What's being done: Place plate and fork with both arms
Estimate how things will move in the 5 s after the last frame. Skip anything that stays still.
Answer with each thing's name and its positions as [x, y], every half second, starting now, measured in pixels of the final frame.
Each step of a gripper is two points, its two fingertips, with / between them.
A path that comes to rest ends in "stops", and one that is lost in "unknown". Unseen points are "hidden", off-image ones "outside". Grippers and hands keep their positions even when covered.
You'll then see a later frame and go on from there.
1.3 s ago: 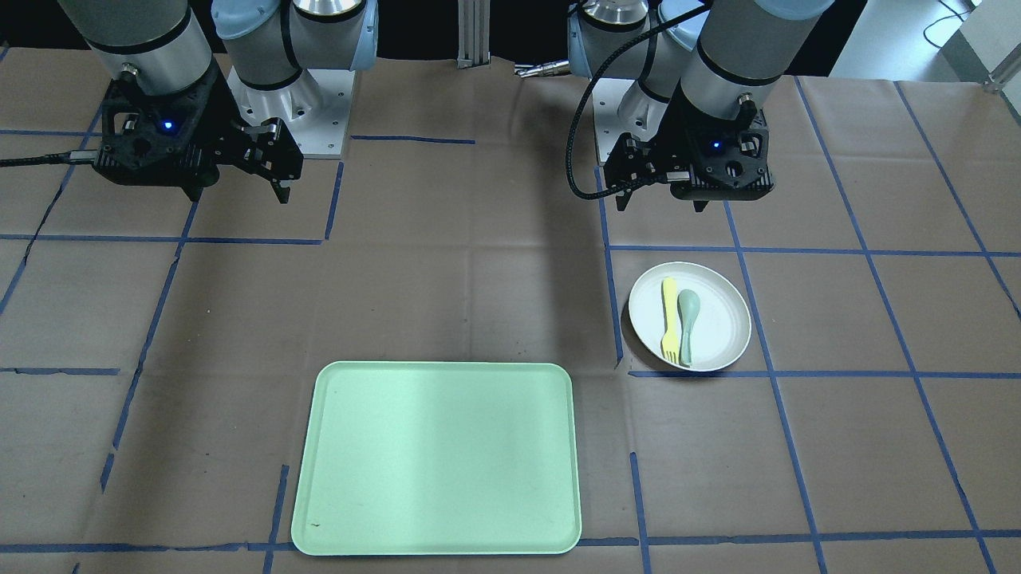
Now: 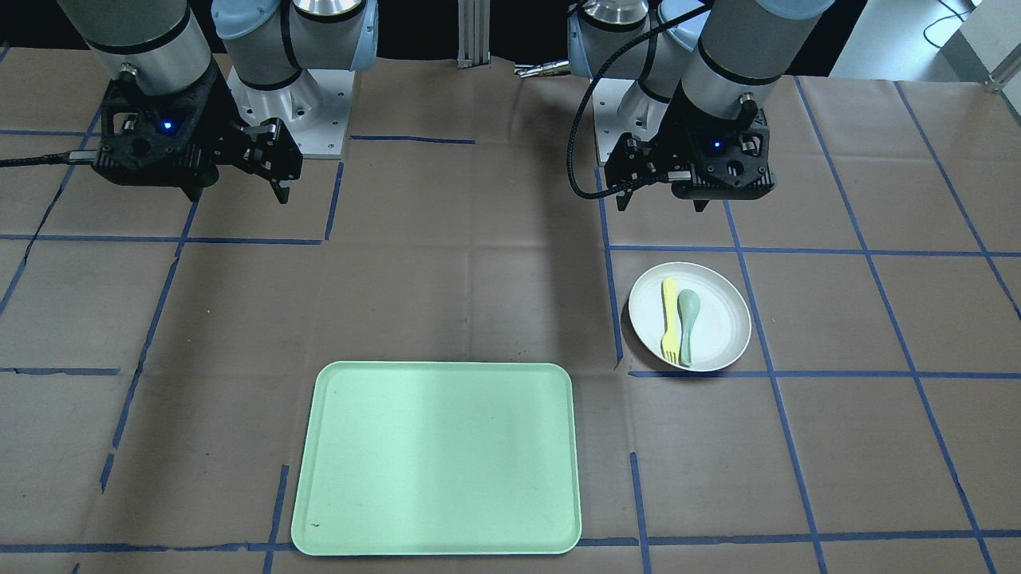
robot's left gripper: [692, 207]/[622, 206] [694, 220]/[627, 214] [763, 237]/[700, 229] [798, 262]/[740, 259] [789, 284]/[737, 280] [773, 304]/[728, 300] [772, 313]/[732, 310] [758, 314]/[737, 313] [747, 315]/[732, 314] [742, 315]/[734, 314] [735, 316]/[734, 316]

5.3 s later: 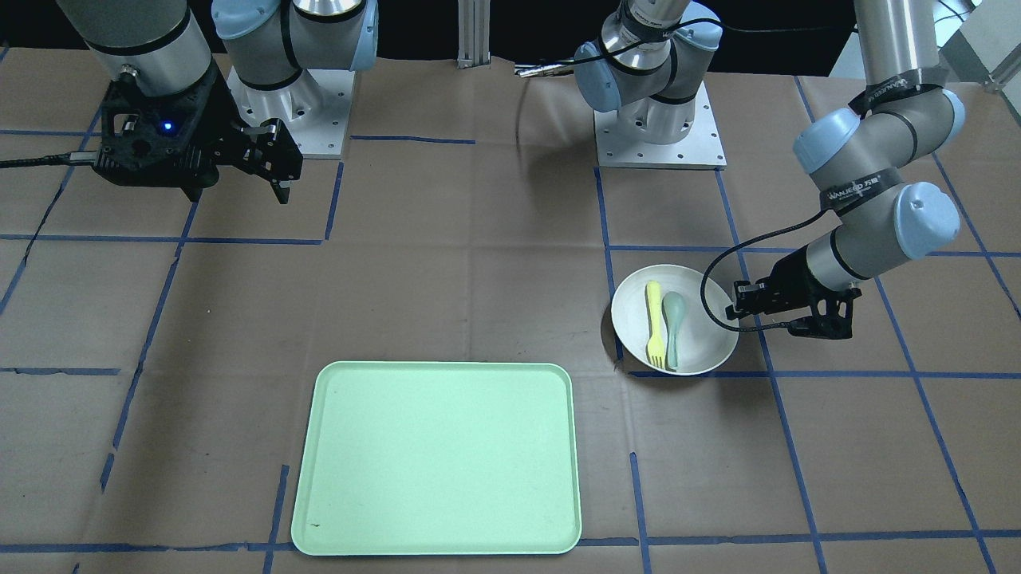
white round plate: [675, 319] [652, 326] [628, 333] [580, 365] [518, 405] [465, 417] [459, 425] [457, 432] stops
yellow plastic fork: [654, 324] [632, 333] [610, 342] [563, 376] [502, 417] [448, 425] [441, 433] [439, 440] stops
grey-green plastic spoon: [673, 328] [651, 336] [628, 343] [581, 374] [520, 413] [468, 425] [462, 433] [460, 441] stops
robot's left gripper: [728, 315]/[726, 315] [720, 310]/[719, 309] [692, 310]/[691, 310] [641, 333]/[639, 334] [574, 377]/[573, 378] [528, 394]/[526, 394] [522, 409]/[520, 409] [522, 413]/[519, 413] [541, 400]/[510, 405] [617, 318]/[553, 319] [692, 176]/[624, 171]

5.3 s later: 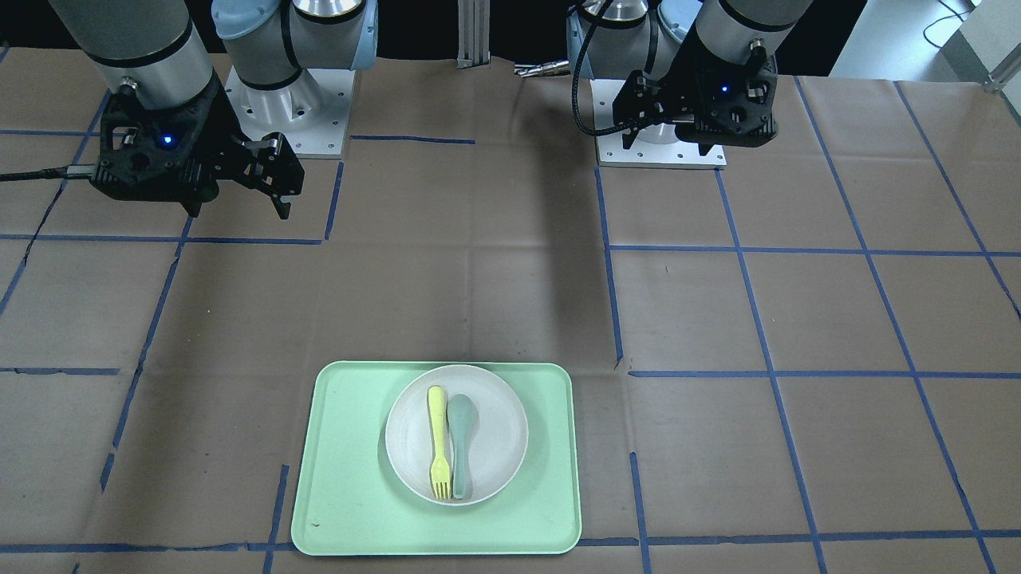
robot's left gripper: [697, 149]/[629, 143] [707, 154]/[638, 149] [735, 163]/[668, 163] [737, 173]/[670, 173] [739, 175]/[671, 176] [726, 177]/[657, 176] [717, 176]/[647, 174] stops
robot's right gripper: [286, 227]/[203, 225] [353, 287]/[267, 287] [448, 343]/[371, 343] [455, 390]/[386, 390] [459, 426]/[395, 426] [454, 434]/[405, 434] [448, 435]/[416, 435] [448, 435]/[420, 435] [449, 435]/[422, 435] [448, 437]/[423, 437] [442, 439]/[430, 439]

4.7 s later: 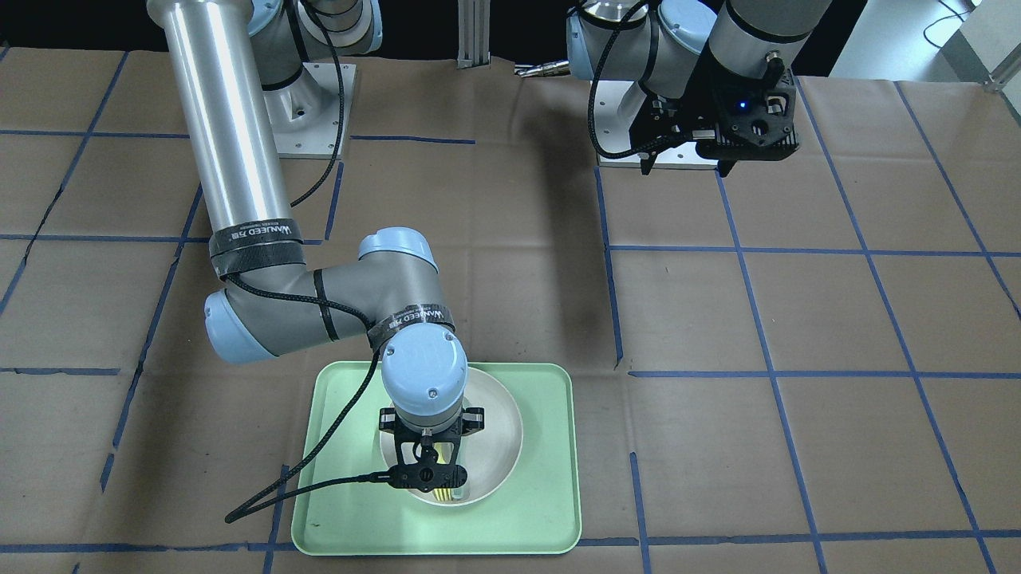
yellow plastic fork: [439, 445] [436, 448] [433, 450] [428, 452] [381, 447] [342, 444] [339, 456] [337, 464] stops
robot's right gripper: [445, 438]/[425, 438] [443, 440]/[431, 440] [444, 446]/[432, 446] [441, 443]/[429, 442] [395, 437]/[382, 436] [343, 434]/[331, 433] [348, 455]/[336, 454] [347, 458]/[334, 457] [358, 450]/[308, 445] [349, 401]/[279, 398] [305, 291]/[230, 290]

